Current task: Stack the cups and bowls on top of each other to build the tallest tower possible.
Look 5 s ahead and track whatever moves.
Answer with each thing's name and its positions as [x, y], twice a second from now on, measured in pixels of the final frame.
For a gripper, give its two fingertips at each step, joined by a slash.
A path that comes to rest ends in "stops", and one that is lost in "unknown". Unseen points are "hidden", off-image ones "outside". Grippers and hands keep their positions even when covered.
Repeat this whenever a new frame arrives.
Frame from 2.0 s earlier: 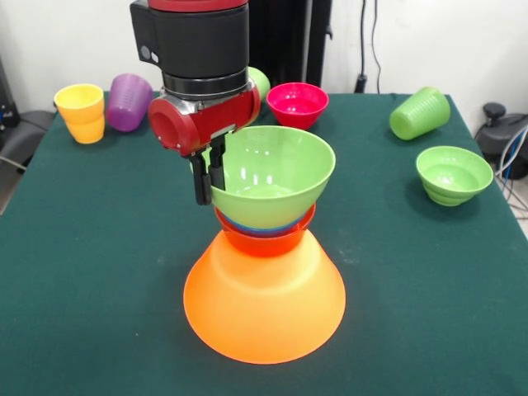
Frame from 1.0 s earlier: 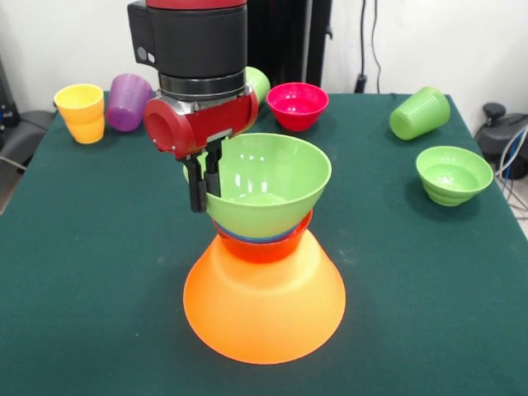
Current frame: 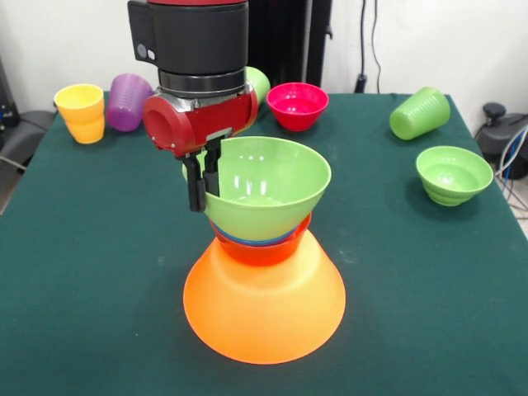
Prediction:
gripper: [210, 205]/[210, 205] [209, 205]/[209, 205] [210, 204]/[207, 205] [227, 207]/[200, 222] [224, 209]/[197, 225] [214, 193]/[186, 207] [199, 143]/[167, 157] [137, 126]/[101, 140] [59, 162]/[18, 176] [66, 185]/[29, 201] [91, 179]/[58, 197]

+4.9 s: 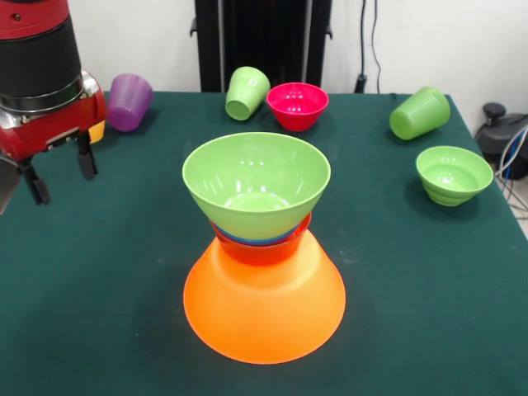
gripper: [85, 181]/[51, 199] [101, 180]/[68, 199] [91, 181]/[57, 200] [52, 140]/[19, 159] [17, 67]/outside [30, 48]/[0, 64] [65, 59]/[43, 76] [74, 74]/[56, 93] [73, 85]/[58, 103] [75, 94]/[62, 113] [75, 97]/[60, 116]

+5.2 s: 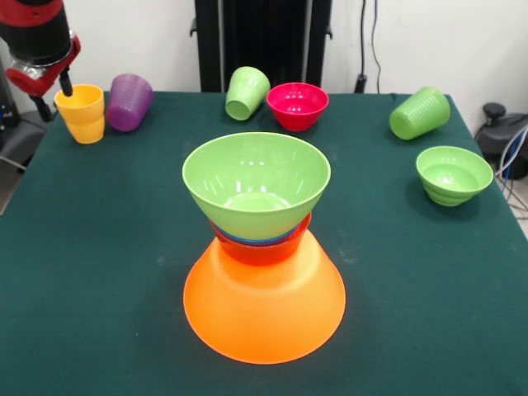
gripper: [70, 97]/[56, 115] [75, 99]/[61, 118] [80, 105]/[66, 123] [89, 115]/[76, 134] [99, 124]/[86, 143] [100, 125]/[87, 143] [87, 115]/[73, 134] [74, 90]/[58, 107] [70, 76]/[54, 92] [81, 70]/[66, 87] [77, 69]/[62, 86]

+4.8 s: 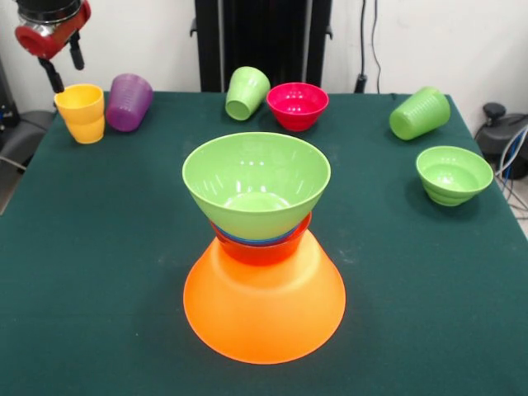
gripper: [82, 70]/[67, 87] [73, 68]/[59, 85] [70, 78]/[56, 94] [83, 96]/[69, 112] [100, 104]/[86, 120] [106, 107]/[93, 124] [106, 107]/[93, 124] [90, 100]/[76, 116] [79, 95]/[64, 110] [83, 99]/[71, 115] [79, 109]/[68, 125]

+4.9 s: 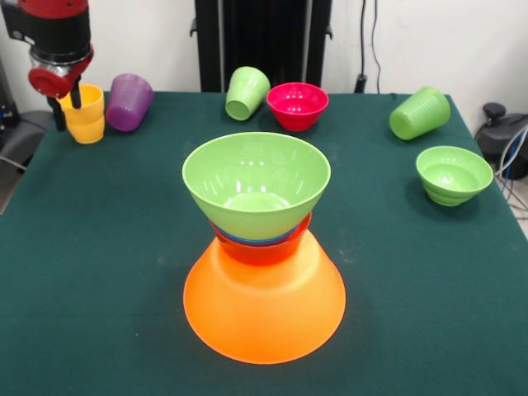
yellow cup: [82, 113] [82, 113] [82, 113] [82, 113] [82, 113] [82, 113] [82, 113] [82, 113] [82, 113] [84, 115] [95, 117]
gripper: [79, 109]/[68, 125] [66, 111]/[56, 128] [56, 106]/[46, 123] [53, 102]/[42, 119] [49, 97]/[37, 113] [46, 92]/[32, 107] [56, 92]/[42, 108] [63, 91]/[48, 106] [75, 99]/[61, 115] [100, 110]/[88, 127] [116, 117]/[106, 134]

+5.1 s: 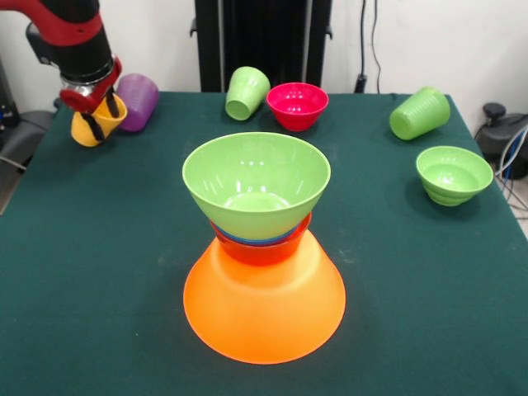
yellow cup: [98, 118] [110, 114] [115, 114] [120, 110] [128, 99] [138, 91] [156, 94] [178, 111] [204, 110] [200, 102] [200, 97]
purple cup: [135, 102] [173, 95] [203, 90] [217, 89] stops
gripper: [118, 118]/[107, 135] [116, 128]/[116, 128] [116, 129]/[116, 129] [122, 127]/[122, 127] [122, 111]/[122, 111] [134, 99]/[134, 99] [150, 103]/[150, 103] [176, 120]/[176, 120] [195, 117]/[195, 117] [191, 109]/[191, 109] [186, 100]/[186, 100]

